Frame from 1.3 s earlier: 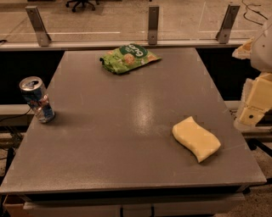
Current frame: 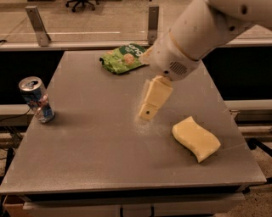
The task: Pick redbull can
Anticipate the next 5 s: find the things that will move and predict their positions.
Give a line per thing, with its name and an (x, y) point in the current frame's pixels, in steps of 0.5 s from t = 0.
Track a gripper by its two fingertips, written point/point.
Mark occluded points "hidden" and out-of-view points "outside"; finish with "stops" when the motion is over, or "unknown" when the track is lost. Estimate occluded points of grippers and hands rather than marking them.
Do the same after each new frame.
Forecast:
blue and silver Red Bull can: (37, 100) (37, 100) (37, 100) (37, 100) (37, 100) (37, 100) (37, 100) (35, 101) (37, 101) (47, 87) (66, 65)
robot gripper: (139, 122)/(140, 59) (118, 123)/(122, 57) (103, 119)/(108, 53) (77, 118)/(86, 56) (54, 117)/(66, 60) (41, 122)/(55, 66) (28, 126)/(43, 72) (17, 120)/(31, 83) (17, 114)/(26, 92) (28, 95)/(36, 76) (47, 70)/(54, 54)

